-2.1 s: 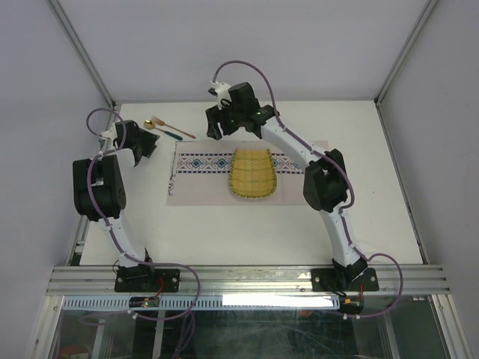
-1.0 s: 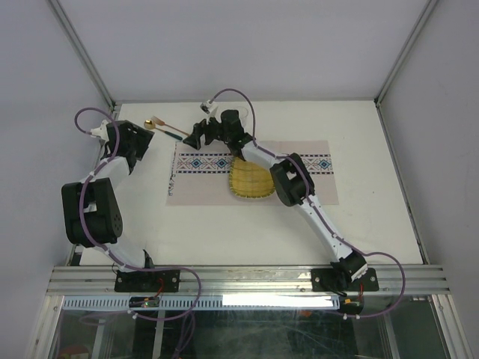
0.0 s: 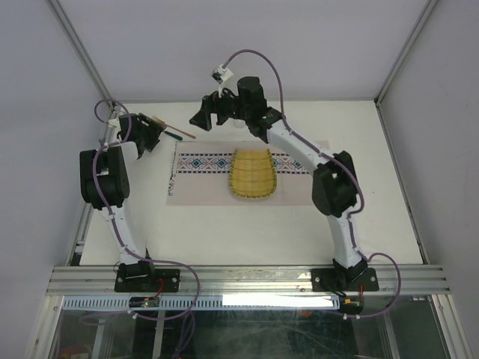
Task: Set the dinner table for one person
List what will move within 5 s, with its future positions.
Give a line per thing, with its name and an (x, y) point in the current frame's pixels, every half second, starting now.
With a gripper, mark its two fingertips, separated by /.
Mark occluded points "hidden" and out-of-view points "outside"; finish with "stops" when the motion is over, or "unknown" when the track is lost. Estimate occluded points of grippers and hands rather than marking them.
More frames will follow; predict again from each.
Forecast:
gold spoon with green handle: (163, 130) (163, 130) (163, 130) (163, 130) (163, 130) (163, 130) (163, 131) (160, 133) (159, 134) (157, 137) (155, 140)
robot's left gripper: (158, 139)/(165, 127) (164, 136)/(174, 122) (166, 136)/(177, 123) (161, 139)/(171, 128) (163, 138)/(172, 128) (162, 140)/(171, 131) (161, 142)/(168, 135) (161, 142)/(166, 137) (161, 143)/(165, 139) (158, 145)/(162, 142) (157, 149)/(162, 146)
robot's right gripper: (190, 121)/(204, 110) (237, 123)/(258, 104) (253, 131)/(277, 113) (260, 136)/(285, 119) (266, 136)/(292, 119) (270, 136)/(297, 118) (277, 134)/(305, 116) (278, 134)/(307, 116) (281, 134)/(310, 116) (278, 134)/(307, 116) (273, 135)/(301, 118)

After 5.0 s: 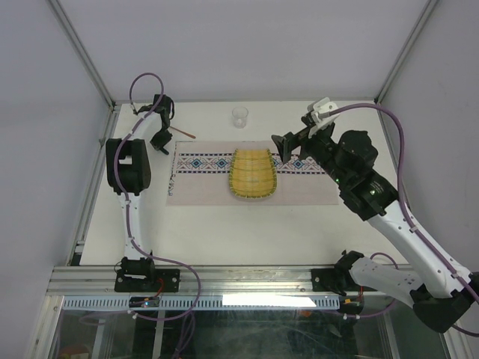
gold spoon with green handle: (155, 140) (154, 141) (154, 141) (154, 141) (155, 141) (156, 139) (156, 141) (165, 137) (175, 138) (181, 148) (183, 154)
robot's left gripper: (157, 149)/(162, 147) (160, 147)/(163, 145) (156, 148)/(164, 144) (153, 147)/(162, 142) (157, 151)/(165, 146) (161, 149)/(163, 147) (160, 150)/(162, 149) (164, 140)/(166, 139) (184, 151)/(186, 150) (185, 156)/(187, 155) (188, 163)/(191, 161)

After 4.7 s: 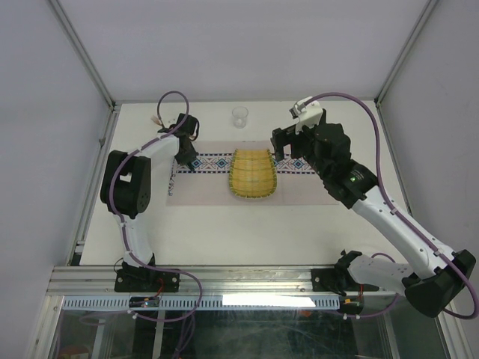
robot's left gripper: (187, 163)/(189, 162) (184, 165)/(193, 160) (165, 159)/(185, 150) (149, 164)/(167, 152) (129, 163)/(146, 148) (129, 148)/(145, 132) (140, 129)/(153, 115) (152, 124)/(162, 110) (159, 127)/(169, 113) (162, 128)/(171, 115) (166, 125)/(174, 113)
robot's right gripper: (272, 138)/(300, 126) (270, 139)/(298, 127) (261, 146)/(286, 133) (245, 152)/(266, 140) (206, 147)/(223, 135) (189, 163)/(204, 150) (182, 166)/(196, 153) (181, 170)/(194, 158) (183, 169)/(192, 161) (185, 168)/(192, 161) (187, 167)/(192, 162)

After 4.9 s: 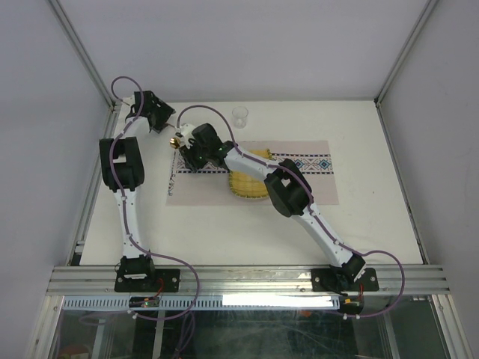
gold spoon with green handle: (183, 155) (180, 156) (181, 156) (184, 147) (196, 131) (229, 124) hidden hidden (290, 164) (290, 169) (290, 175)
robot's left gripper: (166, 125)/(174, 112) (165, 125)/(172, 115) (165, 125)/(172, 115) (165, 127)/(171, 118) (163, 129)/(170, 120) (162, 132)/(169, 122) stops
robot's right gripper: (187, 167)/(192, 162) (190, 164)/(192, 163) (191, 164)/(192, 163) (194, 160)/(195, 159) (202, 135)/(203, 134) (238, 131)/(239, 130) (279, 139)/(281, 139) (290, 164)/(292, 164) (293, 175)/(295, 175) (290, 181)/(292, 181) (290, 187)/(291, 187)

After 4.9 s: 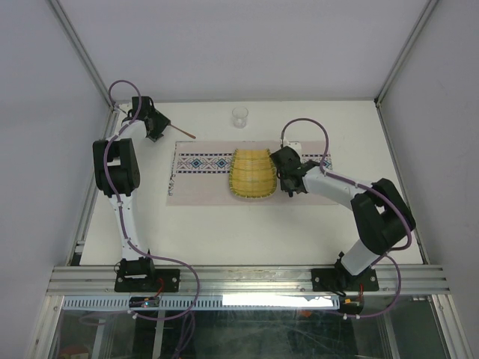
robot's left gripper: (162, 135)/(169, 125) (161, 135)/(168, 125) (161, 135)/(168, 125) (161, 135)/(168, 125) (163, 135)/(170, 125) (177, 129)/(184, 120) (177, 135)/(185, 126) (174, 129)/(183, 120) (172, 129)/(180, 120) (169, 126)/(177, 116) (173, 144)/(181, 135)
robot's right gripper: (290, 186)/(291, 186) (290, 189)/(291, 189) (288, 190)/(293, 190) (281, 181)/(307, 178) (283, 164)/(310, 161) (280, 162)/(307, 158) (274, 169)/(295, 165) (267, 176)/(286, 174) (269, 178)/(286, 180) (265, 175)/(278, 176) (232, 163)/(239, 161)

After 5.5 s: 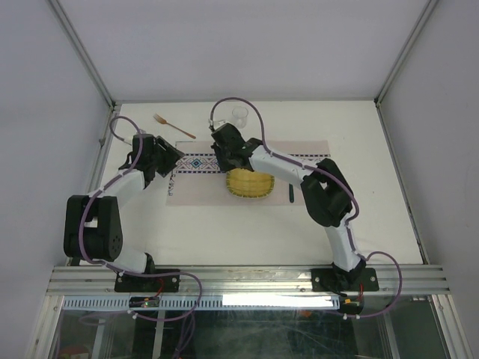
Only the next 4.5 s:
robot's left gripper: (175, 164)/(183, 154) (182, 173)/(191, 163) (185, 176)/(193, 167) (184, 177)/(192, 167) (183, 176)/(192, 167) (184, 170)/(192, 161) (192, 169)/(200, 159) stops
robot's right gripper: (222, 166)/(223, 166) (220, 176)/(221, 175) (222, 178)/(223, 178) (224, 179)/(224, 179) (226, 184)/(227, 184) (210, 164)/(212, 163) (270, 159)/(272, 158) (286, 163)/(287, 163) (286, 169)/(286, 169) (283, 171)/(283, 171)

